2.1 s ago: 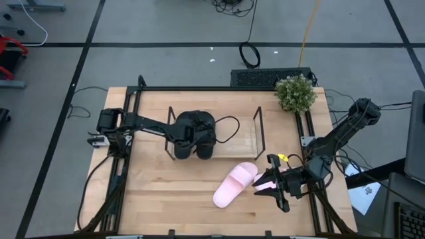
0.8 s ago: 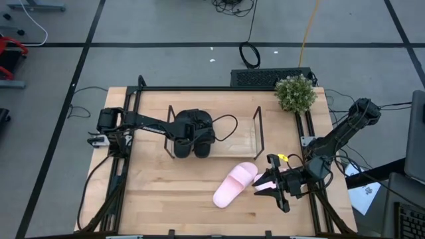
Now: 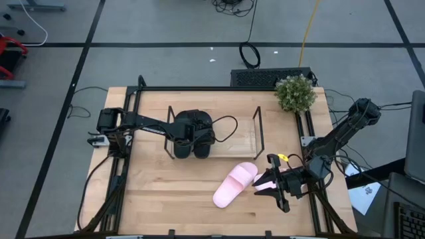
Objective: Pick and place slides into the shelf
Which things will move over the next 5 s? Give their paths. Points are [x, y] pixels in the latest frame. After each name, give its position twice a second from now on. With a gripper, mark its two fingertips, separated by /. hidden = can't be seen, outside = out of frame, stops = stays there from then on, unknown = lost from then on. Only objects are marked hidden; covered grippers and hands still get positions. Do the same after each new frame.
robot's left gripper: [202, 122]/[202, 123] [202, 121]/[203, 124] [202, 120]/[204, 129] [203, 121]/[205, 130] [195, 137]/[197, 148] [189, 145]/[191, 156] [184, 148]/[186, 159] stops
robot's right gripper: [254, 193]/[253, 186] [254, 193]/[253, 186] [254, 193]/[253, 186] [255, 193]/[253, 186] [255, 202]/[253, 195] [238, 220]/[236, 212] [218, 208]/[218, 201] [225, 195]/[227, 189] [224, 203]/[226, 197] [215, 235]/[212, 227] [235, 234]/[232, 225]

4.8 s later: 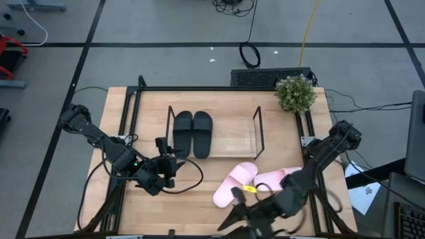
robot's right gripper: [222, 238]/[218, 229] outside/[292, 237] [274, 215]/[270, 204] [217, 170]/[216, 161] [216, 172]/[218, 165] [224, 188]/[225, 181] [235, 192]/[238, 187] [238, 194]/[241, 189] [240, 188]/[244, 184] stops

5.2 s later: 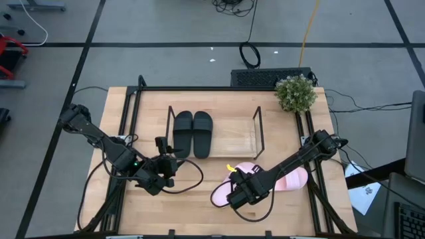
pink slide: [235, 185] [235, 185] [235, 185] [235, 185] [235, 185] [233, 191] [229, 193] [226, 176] [225, 149] [224, 137] [224, 128]
robot's left gripper: [183, 149]/[185, 160] [183, 149]/[185, 160] [183, 149]/[185, 160] [183, 149]/[185, 160] [183, 149]/[185, 160] [183, 149]/[185, 160] [183, 148]/[185, 159] [177, 138]/[180, 147] [171, 124]/[175, 133] [165, 115]/[170, 124] [160, 114]/[165, 123]
robot's right gripper: [242, 185]/[245, 181] [242, 184]/[245, 181] [243, 183]/[245, 180] [243, 183]/[245, 181] [243, 182]/[244, 182] [240, 183]/[240, 183] [235, 185]/[235, 185] [233, 168]/[233, 168] [228, 143]/[228, 143] [227, 127]/[227, 127] [227, 119]/[227, 119]

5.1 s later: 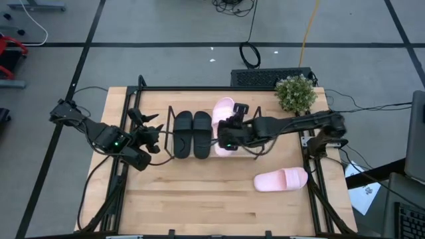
pink slide: [224, 127] [225, 127] [224, 127] [224, 128] [222, 129] [221, 131] [218, 133] [218, 132] [215, 133] stops
black slide: [203, 135] [203, 135] [203, 135] [203, 135] [203, 135] [200, 134] [196, 133] stops
robot's right gripper: [227, 119]/[227, 119] [232, 119]/[232, 119] [228, 119]/[228, 119] [229, 119]/[229, 119] [229, 120]/[229, 120] [226, 122]/[226, 122] [224, 123]/[224, 123] [222, 123]/[222, 123] stops

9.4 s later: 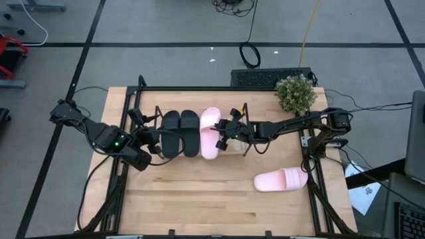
robot's right gripper: [215, 124]/[215, 124] [215, 122]/[215, 122] [217, 124]/[217, 124] [215, 125]/[216, 124] [214, 126]/[216, 122] [209, 124]/[212, 119] [215, 156]/[215, 149] [255, 176]/[256, 171] [279, 183]/[283, 180] [282, 180]/[287, 178] [282, 177]/[287, 175]

